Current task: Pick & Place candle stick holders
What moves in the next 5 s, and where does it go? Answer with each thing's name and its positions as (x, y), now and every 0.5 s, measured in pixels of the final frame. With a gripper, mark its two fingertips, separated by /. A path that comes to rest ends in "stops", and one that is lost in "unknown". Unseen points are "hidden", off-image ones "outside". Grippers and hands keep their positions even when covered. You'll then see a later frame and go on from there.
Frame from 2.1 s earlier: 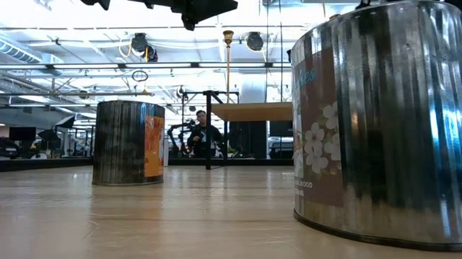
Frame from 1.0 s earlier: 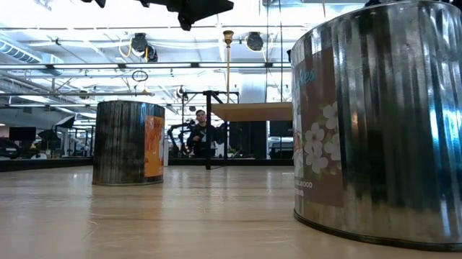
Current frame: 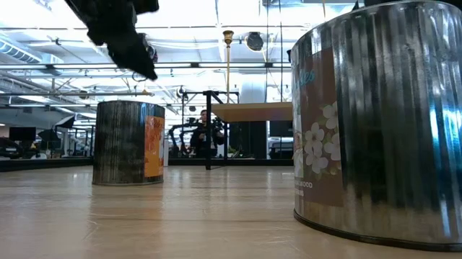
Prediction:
silver candle jar with orange label: (128, 142) (128, 142) (128, 142) (139, 133) (194, 88) (229, 50) (238, 59) (237, 78) (234, 83) (232, 85) (231, 86)
robot's left gripper: (157, 77)/(152, 67) (153, 112)/(149, 105) (145, 123)/(142, 118) (141, 123)/(141, 123) (186, 92)/(186, 92) (223, 35)/(224, 35) (221, 53)/(221, 53) (224, 73)/(224, 73) (223, 76)/(224, 76) (224, 74)/(225, 74) (229, 68)/(230, 68)
robot's right gripper: (325, 39)/(329, 45) (315, 44)/(316, 50) (309, 53)/(308, 58) (305, 55)/(303, 60) (303, 48)/(301, 54) (303, 51)/(302, 57) (303, 50)/(302, 56) (303, 50)/(302, 56) (303, 49)/(302, 56) (279, 66)/(284, 69) (271, 80)/(276, 82)

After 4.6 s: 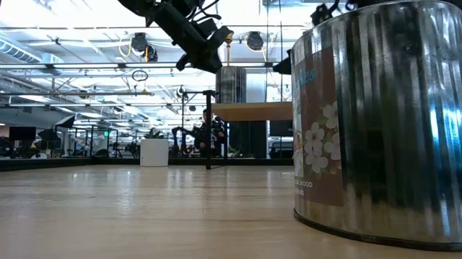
silver candle jar with orange label: (231, 86) (231, 86) (231, 86) (234, 86) (245, 87) stops
robot's left gripper: (224, 74)/(225, 74) (230, 66)/(231, 65) (211, 61)/(211, 61) (215, 83)/(215, 82) (221, 81)/(222, 81) (208, 44)/(208, 44) outside (180, 16)/(179, 14) (178, 28)/(178, 28) (179, 25)/(179, 25) (180, 24)/(180, 24)
robot's right gripper: (274, 74)/(279, 76) (272, 79)/(277, 80) (280, 62)/(283, 65) (281, 57)/(284, 61) (281, 58)/(284, 61) (302, 41)/(297, 48) (351, 77)/(340, 86) (388, 111)/(378, 117) (402, 134)/(391, 138) (394, 134)/(391, 135) (348, 92)/(348, 92)

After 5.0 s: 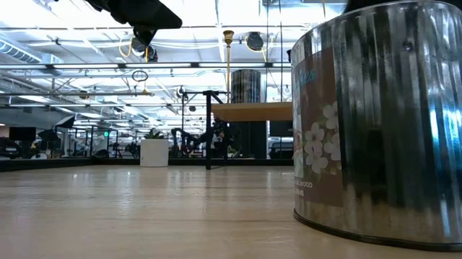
ribbed silver candle jar: hidden (288, 63) (291, 70) (299, 81) (301, 81) (302, 82) hidden hidden hidden hidden hidden
robot's right gripper: (348, 92)/(348, 92) (292, 45)/(292, 45) (298, 66)/(298, 66) (308, 78)/(308, 78) (313, 80)/(313, 80) (309, 79)/(310, 79) (305, 77)/(307, 78) (297, 64)/(299, 65) (304, 51)/(305, 55) (317, 77)/(317, 81) (317, 88)/(322, 89)

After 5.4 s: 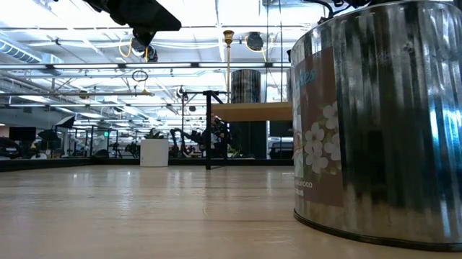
silver candle jar with brown floral label: (391, 126) (391, 126) (391, 126) (391, 126) (391, 126) (391, 127) (395, 111) (375, 75) (362, 51) (359, 51) (359, 56)
robot's right gripper: (315, 91)/(320, 91) (311, 83)/(314, 86) (317, 45)/(309, 61) (337, 31)/(314, 67) (337, 57)/(316, 90) (352, 94)/(327, 123) (331, 119)/(327, 125) (331, 97)/(331, 98) (344, 50)/(344, 50) (356, 54)/(356, 54) (362, 49)/(362, 49)

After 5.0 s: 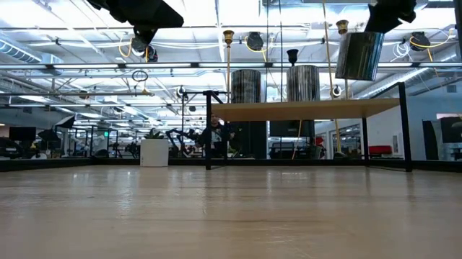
silver candle jar with brown floral label: (359, 56) (359, 65) (358, 74) (359, 81) stops
robot's left gripper: (182, 23)/(181, 22) (182, 23)/(181, 21) (181, 24)/(180, 23) (181, 25)/(180, 23) (181, 25)/(180, 23) (178, 13)/(177, 11) outside outside (119, 37)/(118, 37) (112, 36)/(110, 36) (106, 30)/(105, 30)
robot's right gripper: (362, 49)/(362, 49) (367, 70)/(367, 70) (363, 73)/(364, 73) (364, 75)/(366, 74) (353, 70)/(358, 69) (331, 33)/(334, 35) outside outside (380, 11)/(380, 11) (374, 43)/(374, 43) (366, 65)/(366, 65)

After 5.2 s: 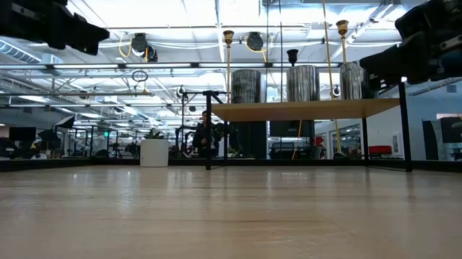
robot's left gripper: (107, 34)/(105, 33) (119, 61)/(117, 61) (118, 73)/(116, 72) (114, 80)/(112, 79) stops

